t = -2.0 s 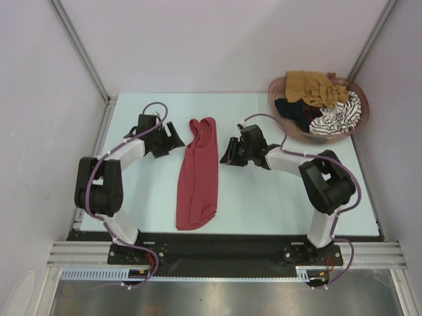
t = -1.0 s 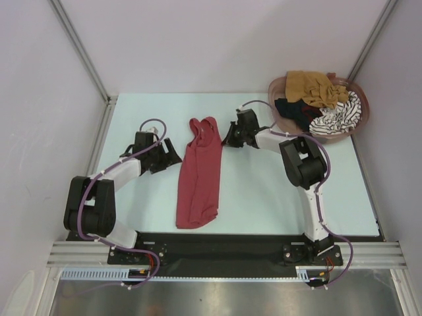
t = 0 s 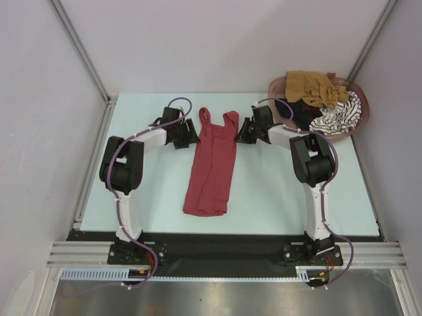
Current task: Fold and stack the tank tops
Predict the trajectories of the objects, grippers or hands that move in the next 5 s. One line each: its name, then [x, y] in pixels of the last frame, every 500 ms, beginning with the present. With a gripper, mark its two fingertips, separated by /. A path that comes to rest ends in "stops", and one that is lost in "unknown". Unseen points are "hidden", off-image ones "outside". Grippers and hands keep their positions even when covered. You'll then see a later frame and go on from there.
robot's left gripper: [189, 146]/[200, 142] [202, 142]/[202, 142] [198, 139]/[201, 137] [178, 158]/[195, 150] [165, 183]/[183, 176] [157, 188]/[173, 181] [168, 199]/[184, 193] [175, 200]/[192, 196] [185, 200]/[198, 198] [190, 200]/[199, 199] [193, 202]/[197, 201]
robot's right gripper: [235, 140]/[236, 141] [235, 140]/[235, 140] [232, 128]/[234, 128] [235, 145]/[242, 148] [228, 192]/[245, 189] [236, 191]/[245, 189] [229, 196]/[239, 195] [234, 199]/[234, 199] [233, 202]/[239, 202] [233, 200]/[237, 200] [233, 200]/[235, 201]

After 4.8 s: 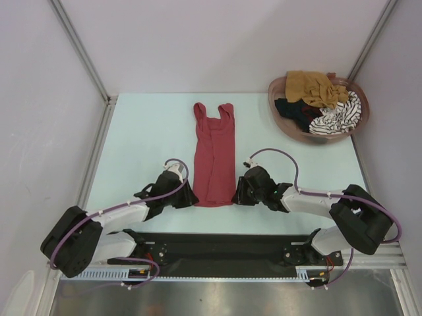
red tank top: [214, 157] [214, 157] [213, 158] [213, 156] [213, 149] [213, 144] [213, 141] stops
robot's left gripper: [193, 201]/[198, 200] [194, 204]/[194, 204] [189, 206]/[189, 206] [193, 195]/[193, 195] [190, 178]/[190, 178] [193, 153]/[193, 153] [192, 139]/[192, 139] [195, 138]/[195, 138] [190, 139]/[200, 136] [176, 147]/[195, 142] [181, 168]/[199, 164]
robot's right gripper: [232, 200]/[236, 200] [234, 201]/[234, 201] [233, 199]/[233, 199] [231, 191]/[231, 191] [231, 173]/[231, 173] [229, 148]/[229, 148] [231, 140]/[231, 140] [233, 137]/[233, 137] [230, 136]/[236, 138] [231, 145]/[239, 147] [227, 168]/[235, 170]

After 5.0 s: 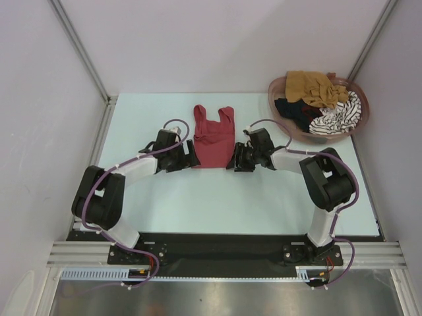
red tank top: [214, 140] [214, 140] [214, 140] [214, 140] [213, 142] [213, 146] [212, 149] [211, 146] [213, 149] [210, 125] [218, 175]
robot's left gripper: [182, 168]/[199, 164] [186, 169]/[200, 166] [187, 170]/[198, 167] [192, 166]/[197, 164] [193, 170]/[193, 170] [190, 180]/[190, 180] [191, 159]/[191, 159] [186, 136]/[186, 136] [192, 117]/[192, 117] [191, 87]/[191, 87] [194, 193]/[194, 193]
robot's right gripper: [227, 168]/[235, 169] [230, 165]/[233, 166] [232, 166]/[232, 166] [232, 166]/[232, 166] [231, 168]/[231, 168] [232, 181]/[232, 181] [227, 157]/[227, 157] [234, 133]/[234, 133] [235, 112]/[235, 112] [236, 88]/[236, 88] [239, 188]/[239, 188]

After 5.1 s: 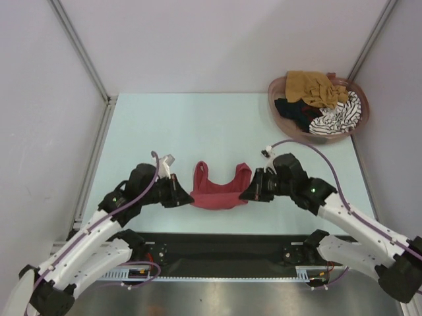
red tank top: [220, 190] [220, 201] [220, 196] [220, 190] [220, 186] stops
robot's left gripper: [193, 200]/[193, 200] [191, 218]/[191, 218] [195, 199]/[195, 199] [193, 181]/[193, 181] [196, 171]/[196, 171] [193, 167]/[200, 165] [175, 165]/[195, 159] [181, 179]/[201, 175] [192, 180]/[201, 178] [203, 179]/[206, 178] [206, 179]/[206, 179]
robot's right gripper: [240, 197]/[240, 197] [243, 223]/[243, 223] [244, 198]/[244, 198] [245, 178]/[245, 178] [244, 169]/[244, 169] [240, 161]/[245, 163] [241, 161]/[257, 165] [235, 180]/[253, 182] [233, 179]/[241, 180] [234, 178]/[236, 179] [234, 177]/[234, 177]

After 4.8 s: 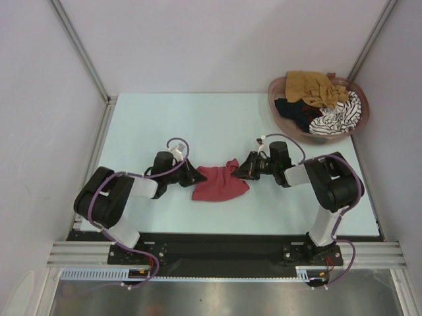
robot's left gripper: [206, 178]/[206, 178] [204, 180]/[204, 180] [197, 181]/[204, 176] [185, 177]/[197, 171] [187, 178]/[199, 174] [193, 171]/[203, 169] [196, 175]/[204, 173] [193, 175]/[200, 173] [190, 174]/[201, 172] [194, 177]/[202, 175] [202, 173]/[202, 173]
robot's right gripper: [232, 174]/[232, 174] [238, 180]/[238, 180] [238, 176]/[242, 181] [235, 169]/[245, 172] [238, 171]/[252, 171] [238, 172]/[249, 171] [238, 173]/[245, 173] [236, 173]/[236, 173] stops

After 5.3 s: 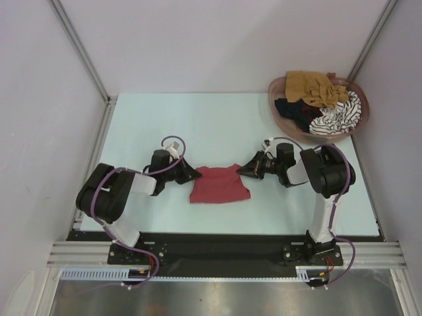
robot's left gripper: [201, 175]/[201, 175] [200, 175]/[200, 175] [199, 175]/[200, 174] [197, 173]/[204, 168] [179, 171]/[193, 165] [178, 197]/[195, 194] [187, 198]/[200, 195] [198, 198]/[198, 198] [198, 200]/[199, 200] [184, 196]/[197, 193] [209, 185]/[217, 184]
robot's right gripper: [237, 171]/[237, 171] [240, 171]/[240, 171] [241, 171]/[242, 172] [238, 168]/[240, 172] [241, 165]/[248, 170] [238, 187]/[253, 189] [241, 193]/[250, 193] [243, 199]/[243, 199] [245, 200]/[247, 201] [244, 186]/[254, 189] [232, 174]/[232, 174]

